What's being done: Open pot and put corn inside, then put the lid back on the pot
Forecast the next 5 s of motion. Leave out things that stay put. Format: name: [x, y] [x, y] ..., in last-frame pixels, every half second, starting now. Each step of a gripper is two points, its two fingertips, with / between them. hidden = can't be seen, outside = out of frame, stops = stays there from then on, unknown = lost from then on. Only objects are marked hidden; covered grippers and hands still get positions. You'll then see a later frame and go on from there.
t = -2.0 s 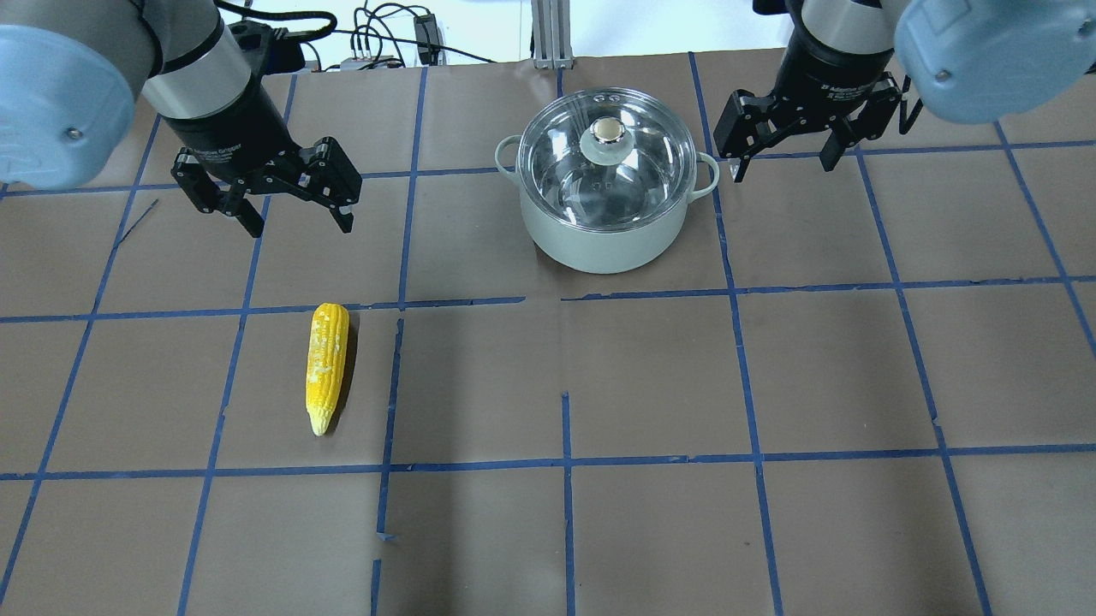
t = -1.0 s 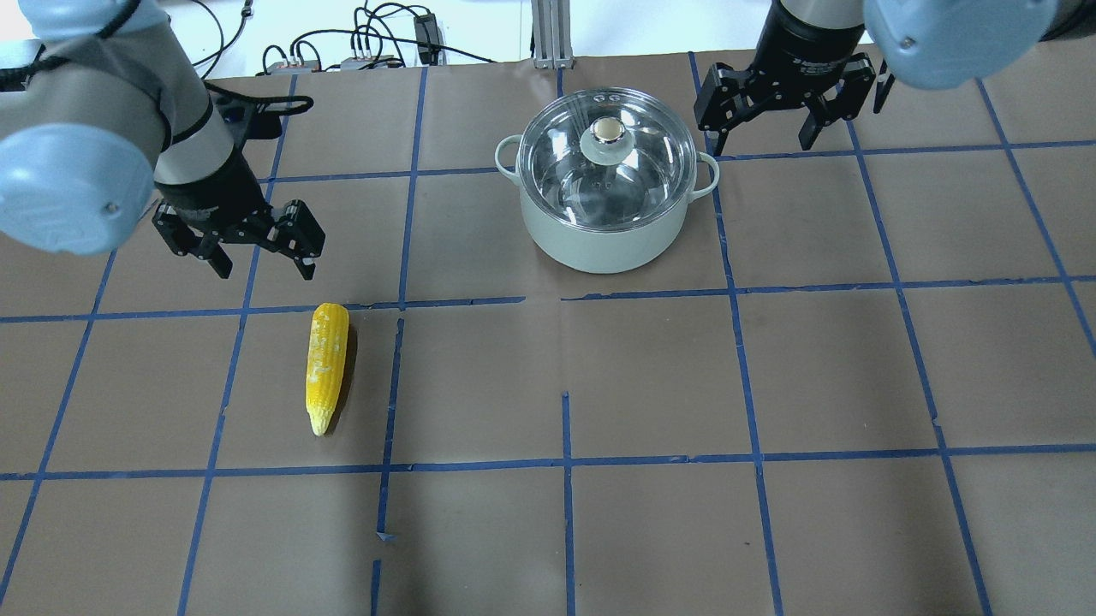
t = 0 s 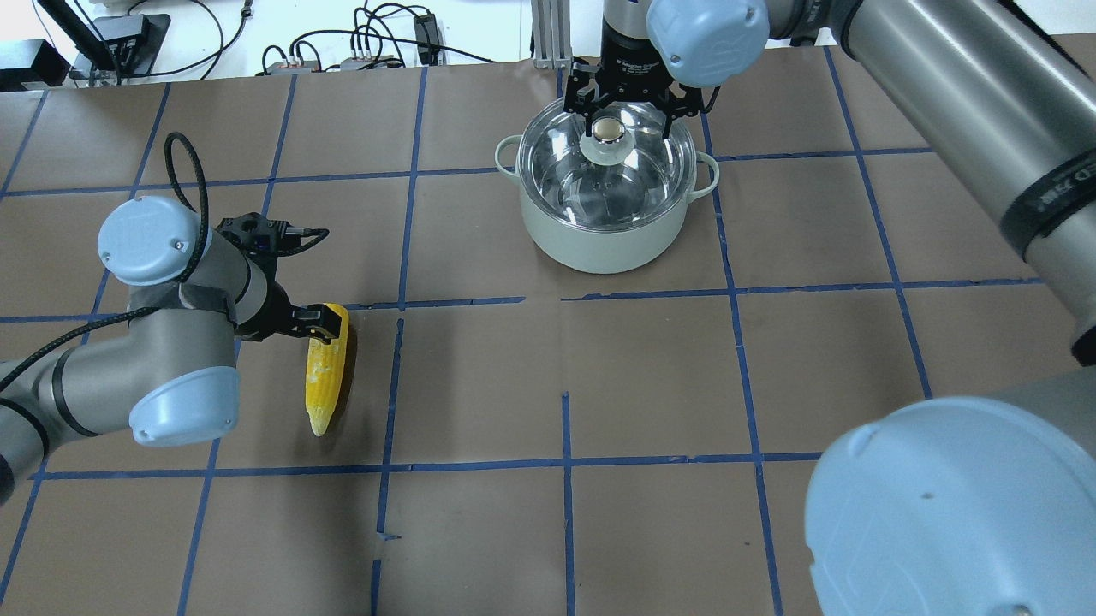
yellow corn cob: [325, 366] [325, 366] [325, 366] [319, 357] [297, 315] [304, 242] [370, 193] [524, 163] [607, 165] [622, 162] [615, 169]
glass pot lid with knob: [606, 156] [606, 156] [608, 156] [612, 142] [641, 118] [729, 103] [805, 104] [830, 124] stops
robot's left gripper: [263, 332]/[325, 334] [281, 344]/[343, 345] [289, 353]/[349, 353] [308, 357]/[341, 356] [293, 315]/[312, 314] [284, 226]/[305, 225] [390, 169]/[410, 166] [517, 141]/[536, 138] [596, 150]/[614, 148] [609, 138]/[627, 137] [585, 130]/[640, 131]
robot's right gripper: [593, 132]/[662, 135] [576, 146]/[641, 149] [591, 150]/[636, 151] [593, 135]/[629, 136] [614, 107]/[652, 106] [724, 85]/[762, 80] [805, 99]/[843, 94] [821, 114]/[859, 109] stops

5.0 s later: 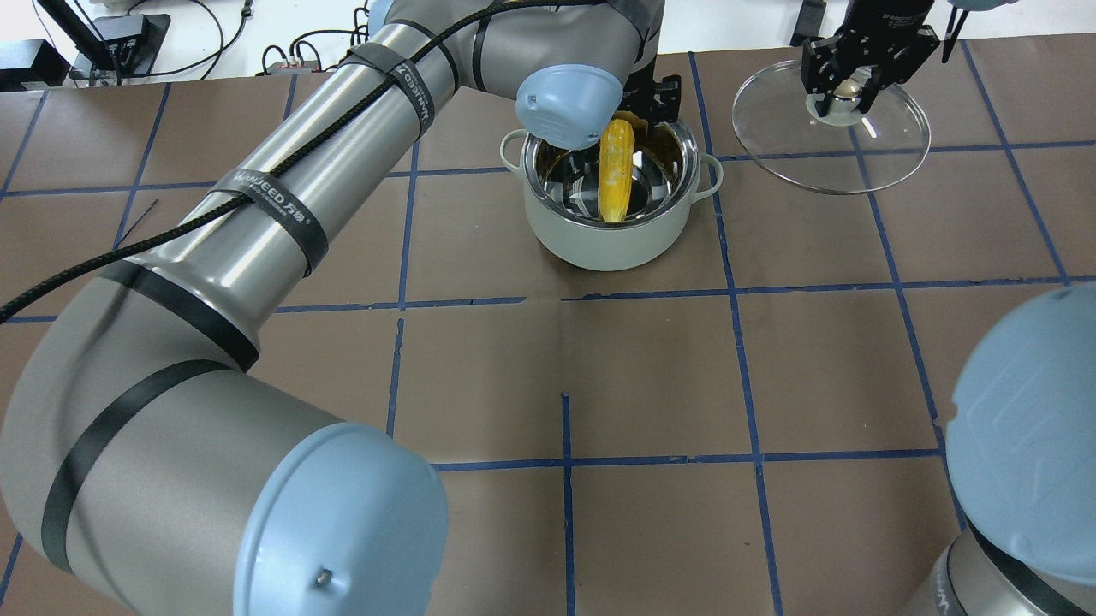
glass pot lid with knob: [832, 127] [827, 121] [800, 118] [745, 118] [688, 126] [631, 134] [610, 142] stops
robot's left gripper: [585, 130]/[640, 131] [571, 121]/[636, 131] [505, 132]/[571, 147] [355, 209]/[425, 213] [298, 241]/[371, 242] [277, 266]/[354, 268] [264, 251]/[345, 253] [260, 233]/[342, 234] [262, 236]/[344, 236] stops
robot's right gripper: [821, 113]/[859, 109] [818, 107]/[857, 104] [792, 107]/[830, 104] [727, 104]/[766, 102] [649, 102]/[687, 103] [609, 122]/[645, 124] [594, 129]/[629, 131] [590, 137]/[625, 139] stops

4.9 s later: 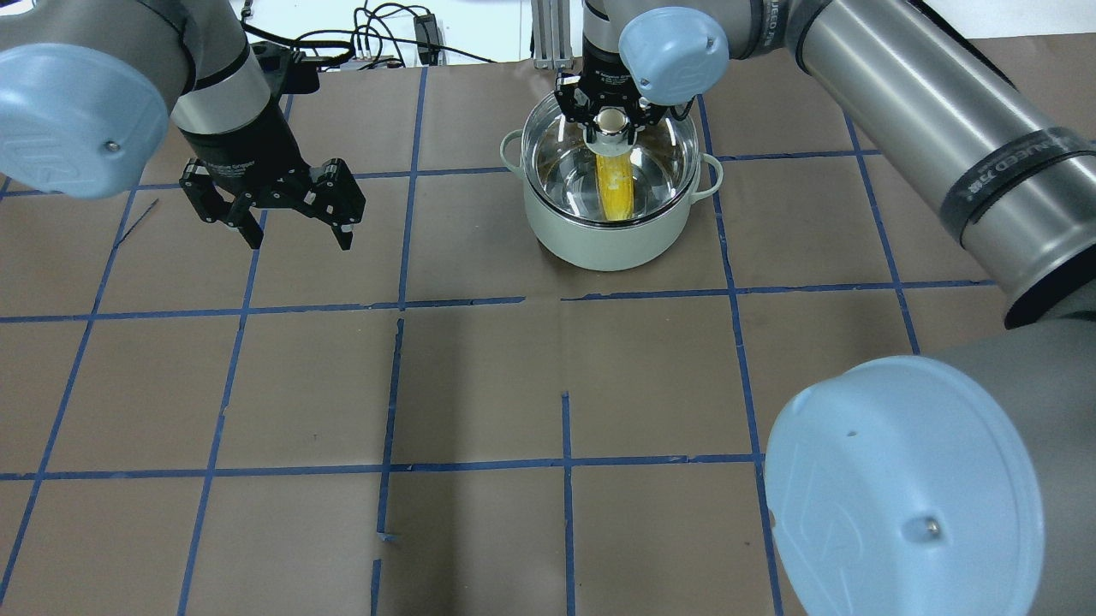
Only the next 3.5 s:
robot's right gripper: [592, 138]/[629, 140] [588, 136]/[628, 138] [592, 122]/[637, 125] [596, 66]/[650, 70] [675, 65]/[754, 61] [738, 116]/[819, 104] [743, 155]/[826, 146] [739, 166]/[821, 159]

